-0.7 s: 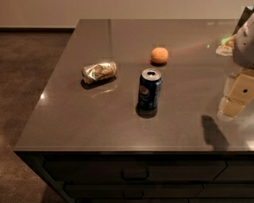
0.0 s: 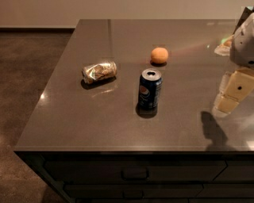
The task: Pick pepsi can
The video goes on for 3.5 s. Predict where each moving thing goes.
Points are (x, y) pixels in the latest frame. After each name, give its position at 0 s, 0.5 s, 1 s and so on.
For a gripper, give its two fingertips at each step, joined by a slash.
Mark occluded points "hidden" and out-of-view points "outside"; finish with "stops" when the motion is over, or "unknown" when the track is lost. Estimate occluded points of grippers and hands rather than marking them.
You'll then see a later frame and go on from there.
blue pepsi can: (150, 89) (150, 89) (150, 89) (150, 89) (150, 89) (150, 89) (148, 87) (146, 85)
robot gripper: (218, 114)/(216, 52) (198, 107)/(202, 51) (180, 104)/(188, 52) (166, 104)/(175, 54) (158, 107)/(166, 58) (150, 100)/(157, 66) (147, 93)/(151, 70) (145, 90)/(149, 70)

